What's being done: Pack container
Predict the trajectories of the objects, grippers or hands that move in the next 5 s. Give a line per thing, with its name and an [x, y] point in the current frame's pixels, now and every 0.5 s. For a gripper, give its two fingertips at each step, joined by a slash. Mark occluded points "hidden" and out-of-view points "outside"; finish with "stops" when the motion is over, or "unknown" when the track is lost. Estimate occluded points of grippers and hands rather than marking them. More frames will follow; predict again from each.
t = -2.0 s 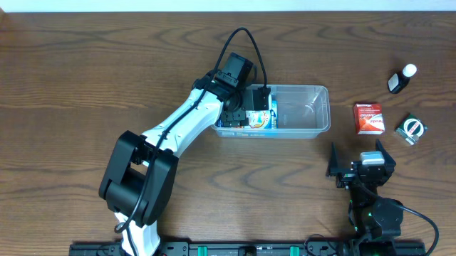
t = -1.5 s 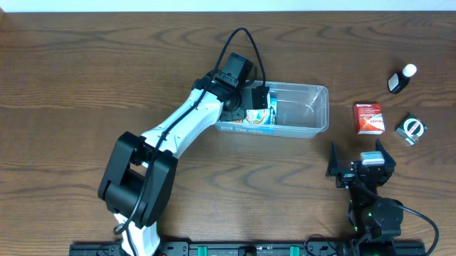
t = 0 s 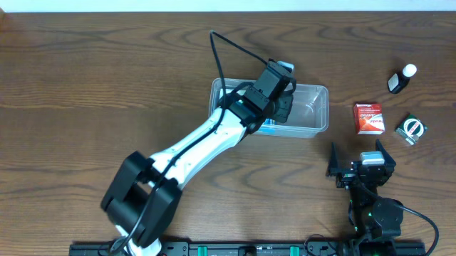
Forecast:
robot's left gripper: [282, 98]/[283, 98] [272, 99]/[272, 100] [266, 101]/[267, 101] [263, 98]/[263, 98] [254, 99]/[255, 99] [232, 104]/[232, 104] [224, 105]/[225, 106] [222, 112]/[223, 112] [219, 120]/[220, 121] [227, 101]/[227, 101] [131, 73]/[170, 68]

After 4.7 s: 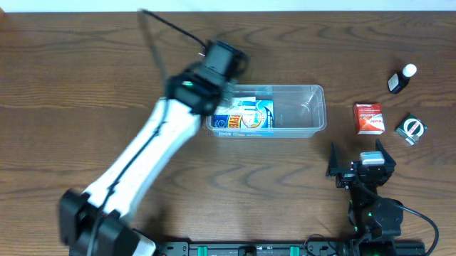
red Panadol box: [369, 119] [369, 119] [369, 119] [369, 119] [369, 119] [369, 119] [369, 119] [369, 119] [368, 119] [378, 97] [338, 77]
robot's left gripper: [208, 82]/[213, 83] [108, 76]/[147, 67] [102, 78]/[140, 68] stops
robot's right gripper: [333, 145]/[374, 141] [333, 145]/[374, 141] [333, 144]/[375, 140] [354, 124]/[401, 123] [378, 102]/[421, 103] [370, 107]/[408, 107] [358, 116]/[391, 117] [354, 120]/[381, 121] [356, 120]/[378, 121] [362, 110]/[383, 112] [330, 67]/[355, 67]

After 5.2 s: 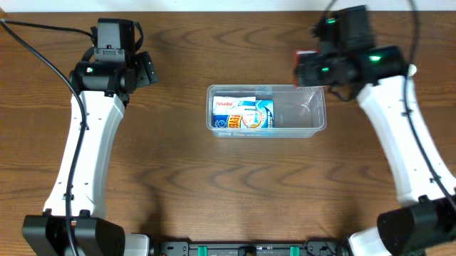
red Panadol box: [309, 68] [282, 97] [288, 110] [288, 113] [289, 115] stops
robot's right gripper: [292, 72]/[317, 70] [268, 99]/[290, 96] [274, 111]/[297, 108] [275, 114]/[297, 112] [276, 114]/[298, 114] [275, 114]/[300, 114] [279, 113]/[302, 113] [301, 108]/[301, 108] [304, 115]/[304, 115] stops

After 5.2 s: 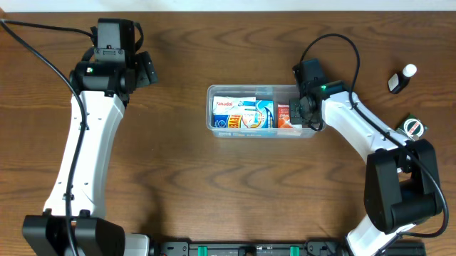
robot's right gripper: [304, 116]/[304, 116] [303, 115]/[303, 115] [301, 114]/[301, 114] [298, 113]/[298, 113] [337, 74]/[337, 74] [422, 106]/[448, 123] [407, 112]/[437, 133] [403, 119]/[432, 138] [404, 119]/[432, 138] [400, 123]/[425, 140] [404, 126]/[419, 137]

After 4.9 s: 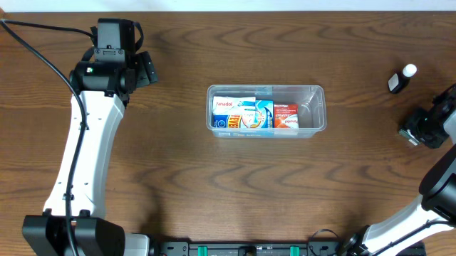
small green box with white ring: [413, 130] [374, 102] [336, 75] [268, 95] [269, 104] [267, 105] [266, 106] [266, 106] [264, 106] [260, 106] [260, 106]
robot's right gripper: [405, 126]/[420, 137] [406, 110]/[422, 122] [321, 76]/[341, 78] [260, 97]/[278, 96] [261, 104]/[280, 103] [259, 104]/[281, 103] [273, 104]/[274, 104] [283, 103]/[283, 103] [278, 104]/[278, 104] [273, 103]/[273, 103] [298, 77]/[298, 77]

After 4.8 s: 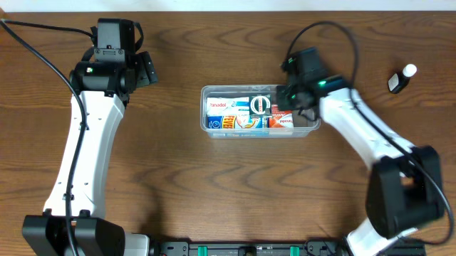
robot's right gripper: [285, 97]/[285, 97] [282, 82]/[282, 82] [264, 105]/[264, 105] [267, 89]/[267, 89] [400, 50]/[400, 50] [413, 59]/[447, 66] [393, 67]/[421, 69] [401, 69]/[426, 71] [400, 68]/[424, 70] [400, 70]/[421, 71] [400, 72]/[417, 73]

